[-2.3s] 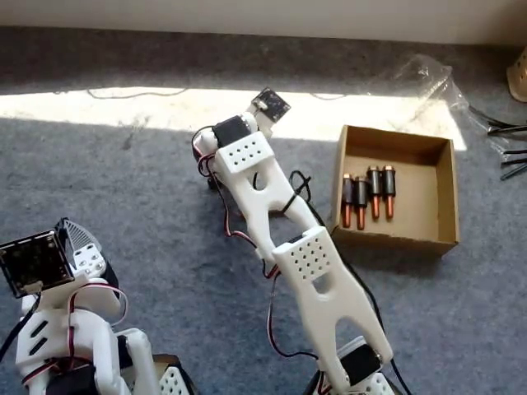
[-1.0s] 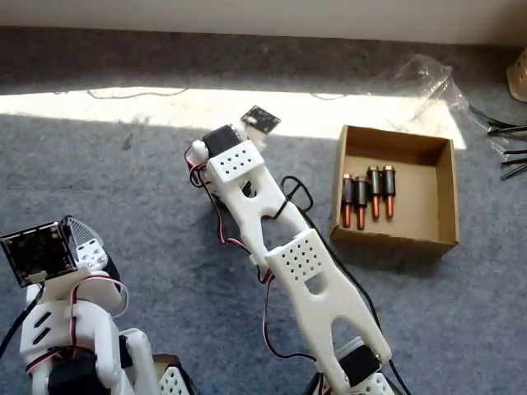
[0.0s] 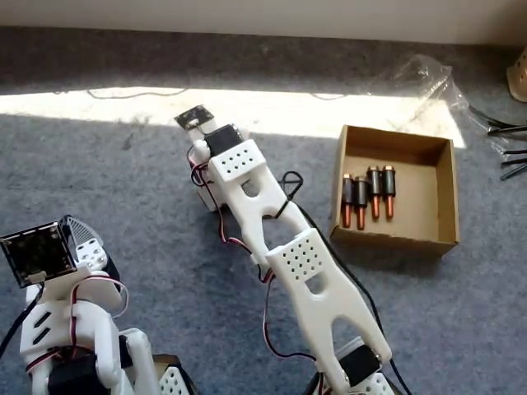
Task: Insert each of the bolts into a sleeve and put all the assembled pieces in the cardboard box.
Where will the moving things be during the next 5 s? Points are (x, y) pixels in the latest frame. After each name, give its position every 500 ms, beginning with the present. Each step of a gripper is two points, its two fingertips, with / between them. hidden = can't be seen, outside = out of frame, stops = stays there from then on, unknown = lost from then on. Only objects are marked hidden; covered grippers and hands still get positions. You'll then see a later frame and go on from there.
black sleeve: hidden hidden hidden hidden hidden hidden hidden hidden hidden (339, 188) (336, 209)
left gripper: (65, 217)/(69, 216) (73, 216)/(77, 215) (76, 215)/(80, 213) (77, 213)/(81, 211) (77, 213)/(81, 211) (77, 213)/(81, 211) (77, 213)/(81, 211) (77, 213)/(81, 211) (113, 207)/(118, 206) (135, 198)/(139, 198) (163, 200)/(167, 201)
right gripper: (229, 190)/(251, 179) (230, 192)/(249, 178) (230, 193)/(247, 177) (228, 192)/(244, 175) (225, 186)/(241, 170) (226, 187)/(237, 176) (227, 188)/(237, 178) (237, 175)/(248, 166) (290, 167)/(304, 160) (325, 187)/(341, 180) (326, 213)/(345, 207)

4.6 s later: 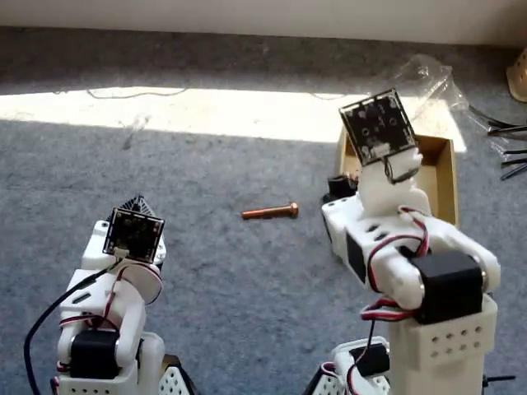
black sleeve: (339, 188) (335, 215) (349, 227) (375, 239) (391, 237) (392, 237) (392, 237) (392, 237) (392, 237) (392, 237) (385, 236)
left gripper: (137, 197)/(142, 197) (169, 201)/(173, 202) (222, 205)/(226, 211) (259, 202)/(260, 221) (274, 198)/(275, 224) (278, 200)/(280, 225) (279, 202)/(281, 224) (280, 204)/(282, 222) (280, 207)/(282, 216) (281, 204)/(283, 214) (280, 189)/(283, 198)
right gripper: (331, 192)/(348, 185) (325, 219)/(344, 212) (339, 230)/(358, 225) (365, 240)/(384, 238) (381, 236)/(401, 237) (382, 236)/(402, 237) (382, 236)/(402, 237) (382, 236)/(402, 237) (382, 236)/(402, 237) (382, 236)/(401, 237) (375, 236)/(394, 236)

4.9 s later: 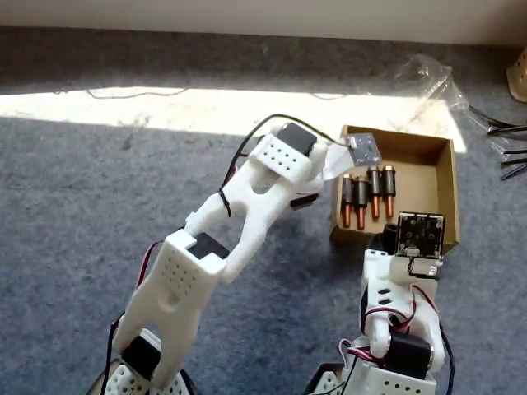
copper bolt: hidden hidden hidden hidden (178, 143) (190, 139) (223, 148) (235, 158) (241, 169) (263, 184) (256, 177)
black sleeve: (390, 236) (365, 237) (316, 229) (286, 219) (262, 218) (256, 215) (255, 213) (255, 213) (255, 213) hidden (255, 213)
left gripper: (283, 195)/(287, 204) (265, 166)/(271, 174) (228, 152)/(236, 161) (191, 146)/(204, 153) (172, 131)/(190, 137) (184, 126)/(203, 133) (217, 134)/(236, 141) (227, 146)/(246, 152) (231, 159)/(250, 162) (253, 170)/(272, 176) (246, 162)/(265, 169)
right gripper: (380, 235)/(399, 236) (354, 239)/(374, 235) (306, 232)/(325, 223) (275, 221)/(294, 211) (252, 218)/(271, 209) (245, 215)/(264, 206) stops

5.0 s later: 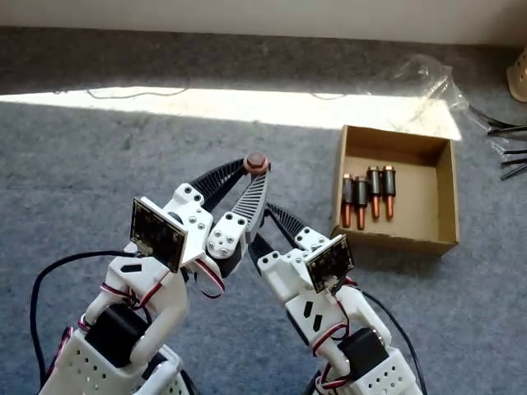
copper bolt: (256, 177) (257, 179) (253, 179) (249, 178) (251, 182) (251, 188) (249, 200) (249, 208) (251, 210) (253, 211) (254, 217)
left gripper: (246, 162)/(265, 169) (248, 165)/(267, 171) (243, 165)/(262, 170) (238, 165)/(257, 169) (240, 170)/(259, 174) (241, 176)/(259, 180) (238, 188)/(257, 193) (238, 195)/(256, 200) (241, 198)/(268, 207) (238, 194)/(279, 210) (229, 184)/(271, 201)

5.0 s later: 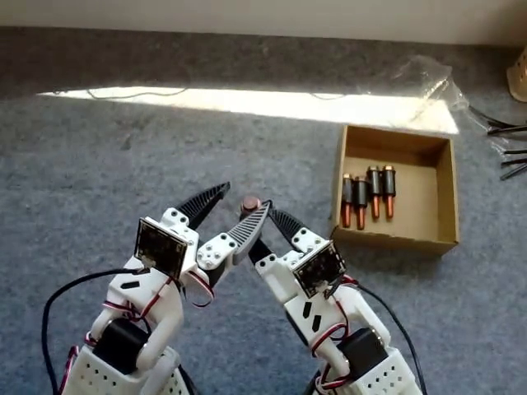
copper bolt: (254, 217) (254, 217) (254, 217) (275, 207) (328, 196) (374, 179) (389, 176) (395, 183) (401, 192) (403, 197) (403, 198)
black sleeve: (253, 216) (254, 216) (254, 216) (275, 206) (328, 196) (374, 178) (389, 173) (395, 176) (400, 184) (402, 188) (403, 189)
left gripper: (229, 184)/(271, 201) (151, 156)/(197, 159) (105, 152)/(109, 153) (124, 179)/(128, 179) (145, 209)/(149, 210) (149, 242)/(153, 243) (145, 262)/(149, 263) (142, 268)/(147, 269) stops
right gripper: (243, 216)/(263, 205) (243, 216)/(263, 205) (243, 216)/(263, 205) (263, 204)/(284, 194) (317, 193)/(338, 188) (362, 173)/(384, 172) (380, 170)/(399, 171) (388, 175)/(405, 177) (392, 183)/(409, 185) (397, 178)/(415, 179) (402, 164)/(422, 164)

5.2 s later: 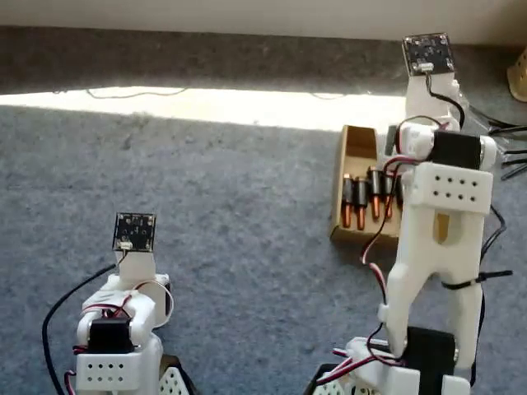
right gripper: (403, 159)/(425, 158) (387, 183)/(403, 181) (362, 220)/(368, 219) (380, 229)/(385, 229) (385, 229)/(390, 229) (361, 246)/(366, 246) (343, 263)/(347, 263) (335, 270)/(340, 270) (334, 274)/(339, 274) stops

